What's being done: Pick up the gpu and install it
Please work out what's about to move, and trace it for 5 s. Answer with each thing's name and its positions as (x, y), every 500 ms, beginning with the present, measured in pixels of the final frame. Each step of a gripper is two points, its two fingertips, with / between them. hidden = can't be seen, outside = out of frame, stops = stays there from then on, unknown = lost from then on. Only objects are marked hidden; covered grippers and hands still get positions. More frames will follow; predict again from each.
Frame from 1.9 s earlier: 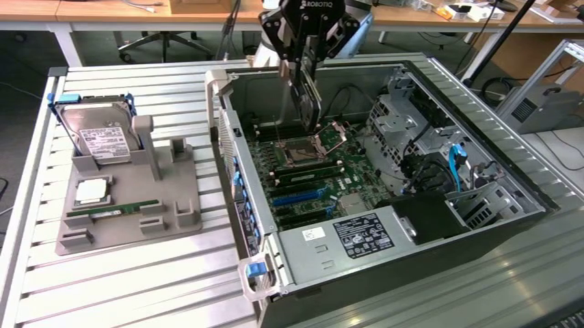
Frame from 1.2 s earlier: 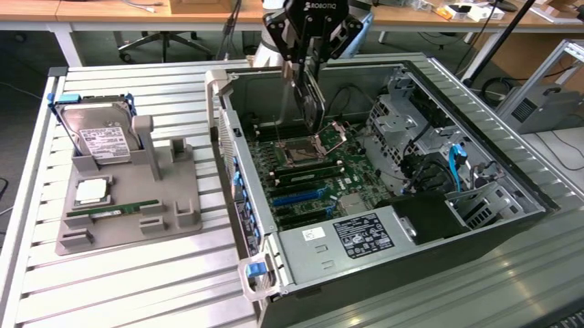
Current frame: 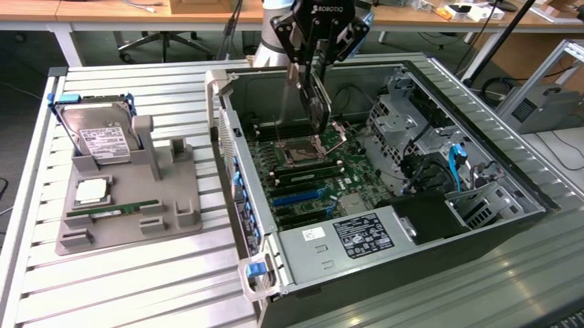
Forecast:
graphics card: (313, 99) (316, 101) (318, 101) (321, 102) (323, 103) (325, 104) (326, 105) (328, 105) (330, 106) (333, 106) (336, 107)
gripper: (315, 83)/(304, 83) (317, 84)/(307, 84) (320, 86)/(310, 86) (323, 87)/(312, 87) (325, 87)/(314, 88) (326, 88)/(316, 88) (327, 88)/(317, 89) (329, 89)/(319, 89) (331, 89)/(320, 90) (333, 90)/(323, 91) (335, 91)/(325, 92)

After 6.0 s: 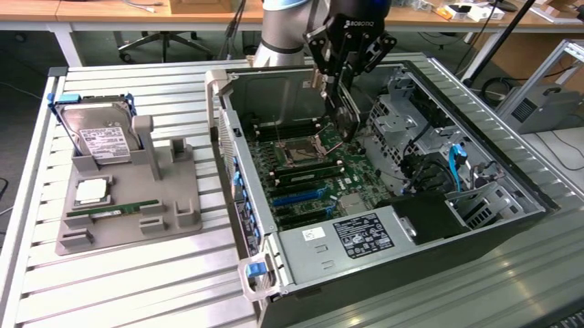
gripper: (341, 92)/(331, 93) (343, 93)/(333, 94) (345, 94)/(335, 94) (347, 94)/(337, 95) (349, 95)/(339, 96) (351, 96)/(342, 97) stops

